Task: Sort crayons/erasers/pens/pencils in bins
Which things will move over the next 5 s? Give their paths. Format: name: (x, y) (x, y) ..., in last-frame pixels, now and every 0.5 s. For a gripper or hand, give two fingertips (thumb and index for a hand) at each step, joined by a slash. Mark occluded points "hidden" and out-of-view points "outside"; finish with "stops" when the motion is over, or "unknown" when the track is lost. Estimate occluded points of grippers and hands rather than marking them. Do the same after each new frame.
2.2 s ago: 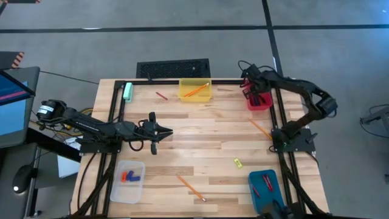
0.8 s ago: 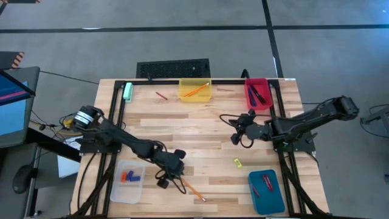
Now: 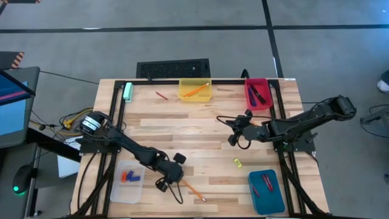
orange pencil: (191, 188) (191, 188) (190, 187) (187, 175) (185, 171) (185, 171) (185, 171) (185, 170) (184, 160) (183, 139) (184, 112)
robot's left gripper: (182, 176)/(179, 180) (183, 179)/(181, 182) (180, 178)/(180, 178) (179, 163)/(179, 163) (182, 165)/(181, 166) (186, 168)/(184, 173) (185, 170)/(184, 172) (184, 168)/(184, 169) (183, 159)/(183, 159) (188, 144)/(188, 144) (194, 111)/(194, 111)

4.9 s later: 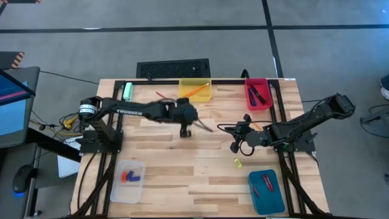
orange pencil: (184, 116) (184, 93) (188, 92) (193, 91) (195, 90) stops
robot's left gripper: (194, 119)/(194, 119) (197, 87)/(197, 87) (198, 84)/(198, 84) (199, 86)/(199, 86) (197, 85)/(198, 87) (195, 92)/(195, 93) (189, 117)/(189, 117) (184, 134)/(184, 134) stops
robot's right gripper: (224, 129)/(224, 129) (224, 129)/(225, 128) (224, 128)/(224, 128) (224, 128)/(224, 128) (224, 128)/(224, 128) (224, 128)/(224, 128) (225, 133)/(225, 133) (230, 151)/(230, 150) (234, 167)/(239, 161) stops

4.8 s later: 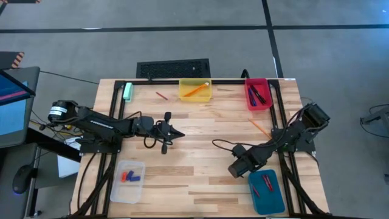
yellow eraser: hidden hidden hidden (203, 151) (193, 144) (191, 144) (191, 144) (180, 143) hidden hidden hidden
robot's left gripper: (185, 135)/(185, 135) (185, 135)/(185, 135) (185, 135)/(185, 135) (184, 143)/(183, 147) (186, 139)/(185, 145) (192, 142)/(191, 148) (193, 145)/(192, 145) (185, 141)/(185, 142) (160, 154)/(160, 155) (130, 176)/(130, 176) (127, 182)/(127, 182)
robot's right gripper: (238, 166)/(243, 161) (237, 167)/(241, 164) (233, 165)/(234, 165) (200, 153)/(200, 153) (191, 147)/(191, 146) (190, 147)/(190, 146) (190, 147)/(190, 146) (194, 152)/(196, 143) (194, 161)/(194, 160) stops

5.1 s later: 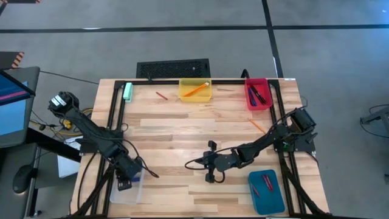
red crayon: (162, 96) (162, 96) (162, 96) hidden hidden hidden hidden hidden hidden (180, 122) (183, 125)
human hand: outside outside outside outside (145, 217)/(146, 211) (148, 211)/(148, 204) (149, 210)/(149, 204) (150, 213)/(150, 207) outside outside outside
robot's left gripper: (127, 183)/(127, 185) (126, 189)/(126, 194) (157, 158)/(157, 158) (159, 113)/(159, 113) (165, 98)/(165, 98) (167, 95)/(165, 98) (165, 96)/(163, 99) (163, 100)/(163, 100) (165, 102)/(164, 103) (178, 116)/(178, 116) (185, 125)/(185, 125)
robot's right gripper: (195, 162)/(195, 162) (195, 162)/(195, 162) (193, 162)/(193, 162) (193, 161)/(193, 161) (194, 162)/(194, 162) (195, 162)/(195, 161) (195, 161)/(195, 161) (195, 161)/(195, 161) (195, 162)/(195, 162) (195, 159)/(195, 159) (189, 140)/(190, 138)

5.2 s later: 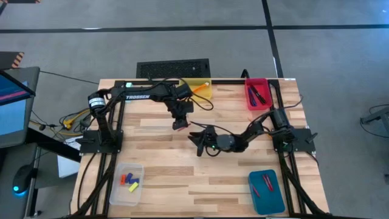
red crayon: (184, 127) (190, 129) (192, 129) (193, 129) (193, 129) (199, 137) (205, 148) (240, 176) (264, 192) hidden hidden
robot's left gripper: (187, 126)/(187, 126) (192, 126)/(192, 127) (196, 126)/(196, 126) (197, 127)/(197, 128) (194, 122)/(194, 125) (187, 127)/(187, 128) (181, 137)/(181, 138) stops
robot's right gripper: (188, 136)/(190, 133) (188, 129)/(191, 126) (188, 128)/(191, 125) (189, 127)/(190, 126) (189, 128)/(189, 127) (187, 139)/(187, 139) (199, 151)/(200, 150) (236, 184)/(236, 183) (266, 193)/(267, 192) (259, 189)/(261, 186) (261, 192)/(264, 186)

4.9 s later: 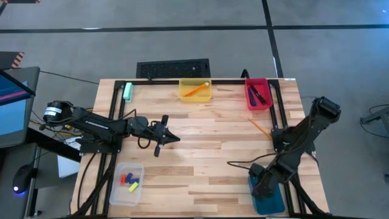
orange pencil: (261, 130) (261, 130) (261, 130) (261, 130) (260, 130) (256, 130) (238, 131) (217, 131) (199, 127) (197, 133) (196, 137)
robot's left gripper: (180, 140)/(180, 140) (181, 138)/(180, 138) (181, 137)/(181, 137) (180, 138)/(180, 138) (180, 138)/(180, 138) (180, 137)/(180, 137) (180, 136)/(180, 138) (183, 137)/(182, 142) (189, 138)/(189, 141) (192, 139)/(192, 140) (197, 141)/(196, 141)
robot's right gripper: (260, 193)/(263, 187) (247, 160)/(247, 159) (251, 127)/(252, 126) (251, 124)/(254, 120) (252, 125)/(254, 122) (248, 126)/(249, 125) (228, 125)/(228, 125) (209, 125)/(209, 125) (195, 117)/(195, 116) (191, 124)/(191, 124) (191, 126)/(191, 126)

